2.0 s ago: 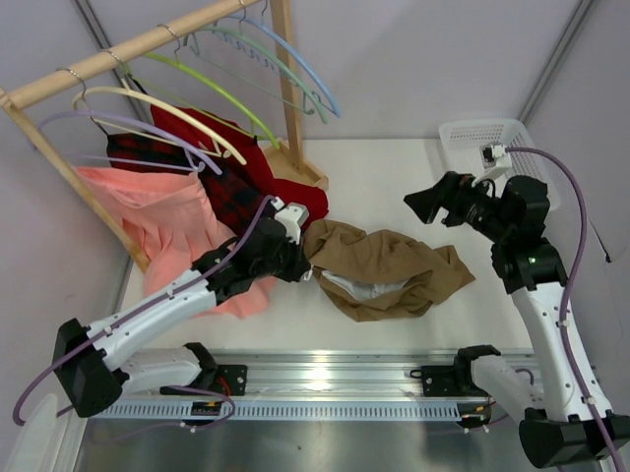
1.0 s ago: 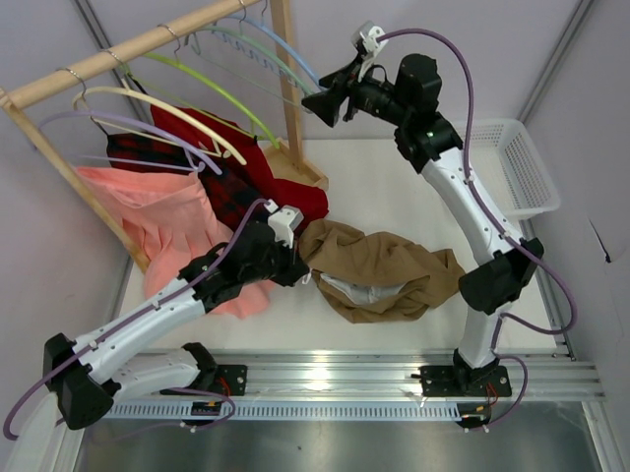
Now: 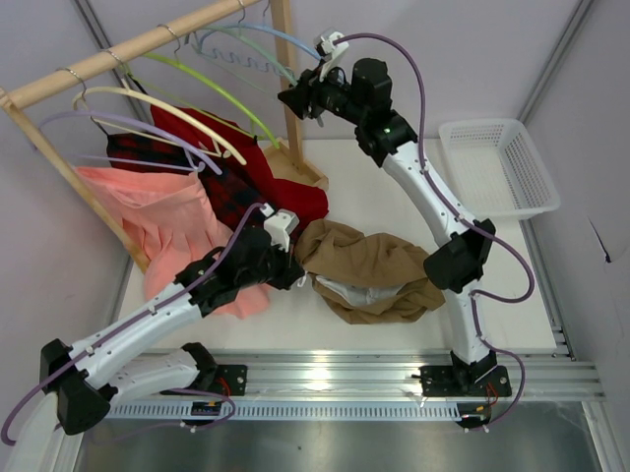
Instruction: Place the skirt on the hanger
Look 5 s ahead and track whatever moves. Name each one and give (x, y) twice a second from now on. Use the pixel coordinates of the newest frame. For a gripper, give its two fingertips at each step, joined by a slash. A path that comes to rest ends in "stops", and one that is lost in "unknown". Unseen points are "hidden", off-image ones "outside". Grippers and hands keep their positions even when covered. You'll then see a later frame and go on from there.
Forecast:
pale green hanger: (258, 64) (259, 61) (266, 58) (288, 63) (325, 105) (365, 184) (399, 251) (400, 249) (400, 253) (394, 250) (398, 232)
robot's left gripper: (302, 271)/(302, 271) (298, 272)/(298, 272) (295, 271)/(295, 271) (295, 271)/(295, 271) (300, 271)/(300, 271) (302, 263)/(302, 263) (307, 242)/(307, 242) (313, 248)/(313, 248) (317, 254)/(317, 254) (310, 231)/(310, 231) (308, 225)/(308, 225)
robot's right gripper: (280, 96)/(290, 88) (282, 96)/(284, 94) (281, 88)/(283, 86) (304, 94)/(307, 92) (364, 119)/(368, 116) (435, 229)/(438, 228) (427, 293)/(430, 293) (433, 285)/(435, 285) (431, 299)/(433, 298) (424, 290)/(426, 290) (432, 277)/(434, 277)

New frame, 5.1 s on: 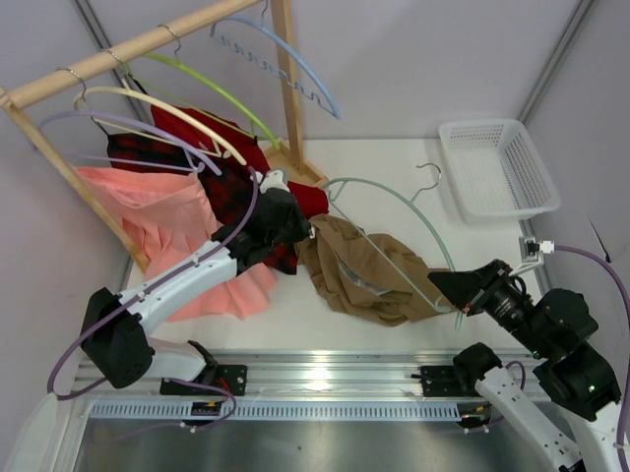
pale green hanger: (400, 226) (400, 229) (399, 233) (399, 240) (397, 247) (397, 249) (397, 246) (395, 244) (395, 241) stops
robot's left gripper: (308, 224)/(308, 224) (311, 222)/(311, 222) (318, 218)/(318, 218) (319, 217)/(319, 217) (320, 214)/(320, 214) (322, 216)/(322, 216) (325, 211)/(325, 211) (323, 211)/(323, 211) (323, 206)/(323, 206) (331, 204)/(331, 204) (330, 203)/(330, 203)
robot's right gripper: (430, 272)/(432, 272) (428, 273)/(430, 273) (432, 282)/(433, 281) (430, 290)/(432, 289) (427, 298)/(428, 297) (427, 298)/(428, 298) (426, 296)/(428, 296) (425, 292)/(427, 292) (425, 290)/(427, 290) stops

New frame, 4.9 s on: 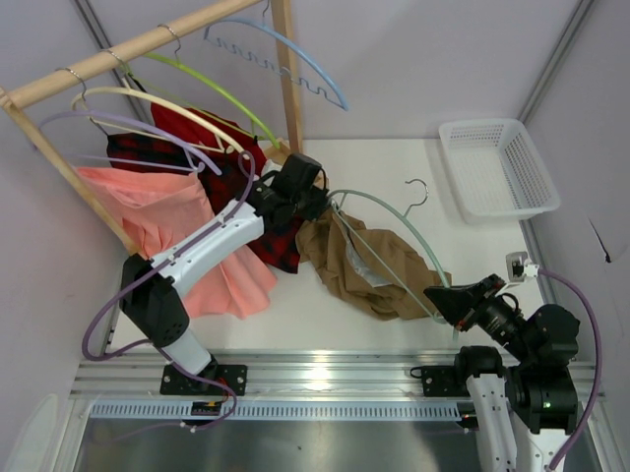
pale green hanger: (395, 237) (395, 232) (395, 227) (396, 226) (398, 223) (398, 222) (392, 227) (386, 233) (384, 230) (378, 217) (373, 203)
robot's left gripper: (330, 203)/(330, 203) (331, 204)/(331, 204) (330, 205)/(330, 205) (323, 206)/(323, 206) (299, 204)/(329, 203) (330, 209)/(356, 237) (340, 184)/(360, 225) (361, 178)/(370, 215) (374, 196)/(374, 198) (357, 203)/(357, 204) (336, 173)/(336, 174)
robot's right gripper: (426, 288)/(428, 287) (426, 281)/(428, 280) (427, 278)/(429, 277) (429, 279)/(431, 278) (431, 275)/(434, 274) (430, 276)/(432, 275) (426, 282)/(428, 280) (422, 285)/(424, 283) (423, 284)/(425, 282) (432, 271)/(443, 268) (451, 267)/(471, 270)

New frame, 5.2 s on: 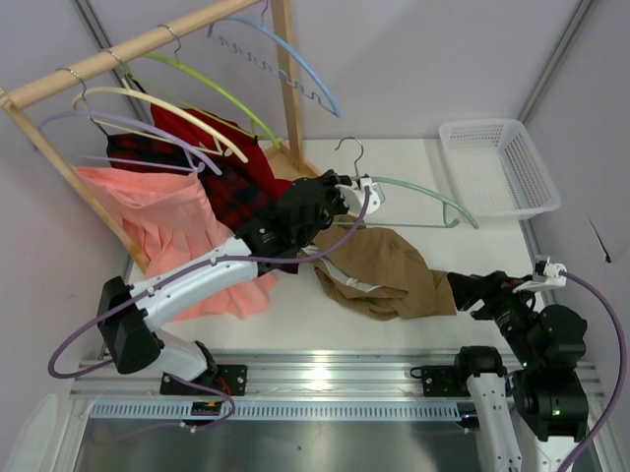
brown skirt: (373, 270) (371, 269) (368, 268) (365, 267) (363, 267) (362, 267) (362, 266) (359, 265) (353, 273) stops
pale green hanger: (371, 198) (369, 169) (357, 178) (345, 188) (338, 189) (334, 188) (332, 189) (329, 191) (326, 191) (326, 192) (324, 197)
robot's left gripper: (334, 173)/(334, 174) (330, 161)/(330, 161) (313, 175)/(313, 175) (299, 186)/(299, 187) (290, 189)/(291, 189) (284, 190)/(284, 191) (282, 192)/(282, 192) (278, 195)/(279, 196) (273, 196)/(273, 196) (272, 198)/(273, 199) (272, 202)/(272, 202)
robot's right gripper: (451, 272)/(471, 274) (430, 270)/(445, 274) (389, 285)/(407, 286) (387, 280)/(415, 277) (371, 287)/(396, 277) (361, 293)/(387, 279) (370, 279)/(391, 271) (381, 260)/(381, 260) (366, 278)/(381, 277) (355, 288)/(377, 281) (379, 290)/(394, 289)

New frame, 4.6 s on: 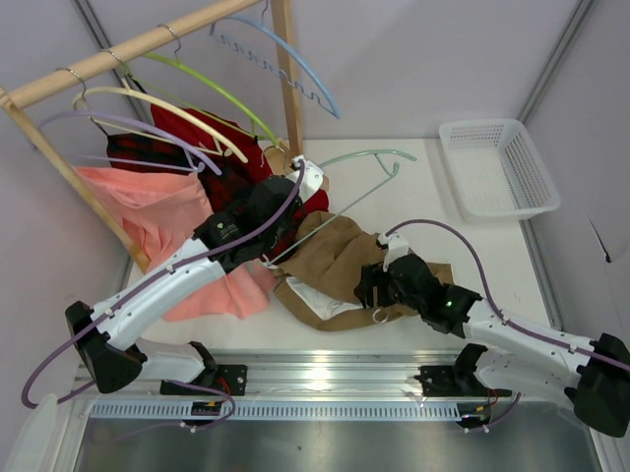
pale green hanger: (326, 192) (324, 198) (321, 202) (318, 201) (318, 201) (317, 201) (313, 207) (307, 217) stops
robot's left gripper: (272, 198)/(273, 199) (271, 204)/(272, 204) (267, 208)/(267, 208) (264, 209)/(265, 209) (264, 209)/(264, 209) (262, 209)/(263, 209) (260, 214)/(261, 214) (254, 226)/(255, 226) stops
robot's right gripper: (356, 290)/(378, 282) (381, 298)/(392, 298) (380, 323)/(390, 324) (379, 317)/(389, 319) (382, 319)/(389, 320) (387, 313)/(387, 313) (404, 273)/(404, 273) (396, 276)/(403, 277) (384, 328)/(395, 329) (378, 323)/(388, 324) (381, 326)/(385, 326)

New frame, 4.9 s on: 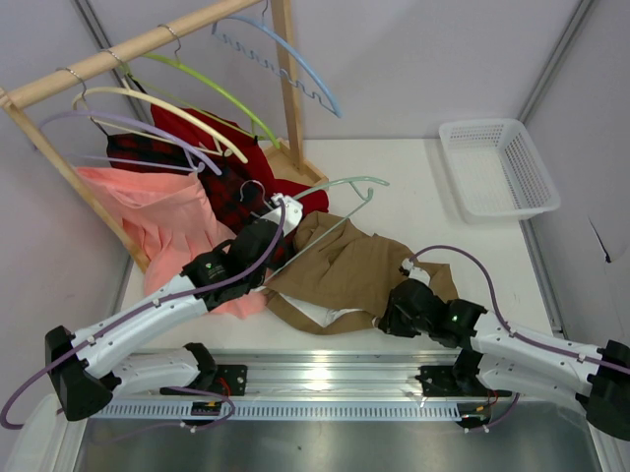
brown skirt: (352, 276) (352, 276) (353, 274) (364, 271) (378, 267) (383, 262) stops
pale green hanger: (306, 218) (306, 218) (305, 219) (308, 223) (319, 234) (329, 244) (332, 247) (341, 250) (349, 252) (354, 252) (355, 253)
robot's left gripper: (254, 227)/(255, 227) (253, 226)/(254, 227) (252, 226)/(253, 226) (256, 230)/(257, 230) (268, 242)/(269, 242) (279, 253)/(279, 254) (284, 257)/(284, 258) (295, 262)/(295, 262) (303, 264)/(304, 264) stops
robot's right gripper: (380, 325)/(386, 326) (385, 328)/(385, 328) (383, 304)/(383, 304) (398, 255)/(398, 255) (403, 222)/(403, 222) (403, 210)/(403, 210) (408, 211)/(408, 211) (411, 211)/(411, 211) (415, 210)/(415, 210) (417, 211)/(417, 211) (419, 218)/(419, 218)

